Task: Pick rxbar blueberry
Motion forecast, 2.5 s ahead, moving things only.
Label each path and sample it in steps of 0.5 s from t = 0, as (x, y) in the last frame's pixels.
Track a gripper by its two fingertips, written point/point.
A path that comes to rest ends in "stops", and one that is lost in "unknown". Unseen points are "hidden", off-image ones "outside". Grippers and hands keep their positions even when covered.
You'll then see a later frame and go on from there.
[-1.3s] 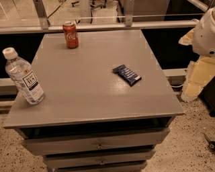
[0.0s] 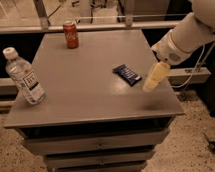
robot gripper: (146, 91)/(146, 82) (137, 90)/(137, 80) (127, 89)/(128, 77) (121, 87)/(122, 76) (120, 84)/(122, 76) (120, 82)/(122, 76)

